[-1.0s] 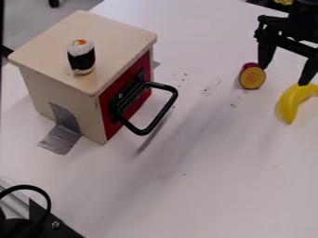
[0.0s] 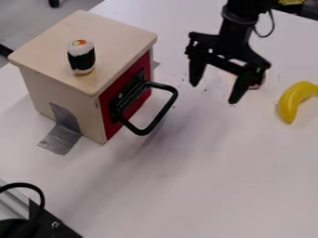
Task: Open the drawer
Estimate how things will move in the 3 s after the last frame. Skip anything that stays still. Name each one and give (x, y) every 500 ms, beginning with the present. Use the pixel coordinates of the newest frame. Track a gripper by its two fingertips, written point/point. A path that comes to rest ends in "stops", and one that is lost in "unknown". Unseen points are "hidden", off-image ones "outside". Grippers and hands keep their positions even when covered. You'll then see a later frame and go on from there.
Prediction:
wooden drawer with red front: (93, 82) (93, 82) (93, 82) (99, 84) (107, 87) (152, 103) (163, 106)
black robot gripper: (194, 86)/(232, 103) (167, 103)/(204, 118) (149, 115)/(185, 128) (157, 119)/(184, 130) (174, 126)/(184, 131) (227, 140)/(238, 145) (238, 140)/(252, 148)

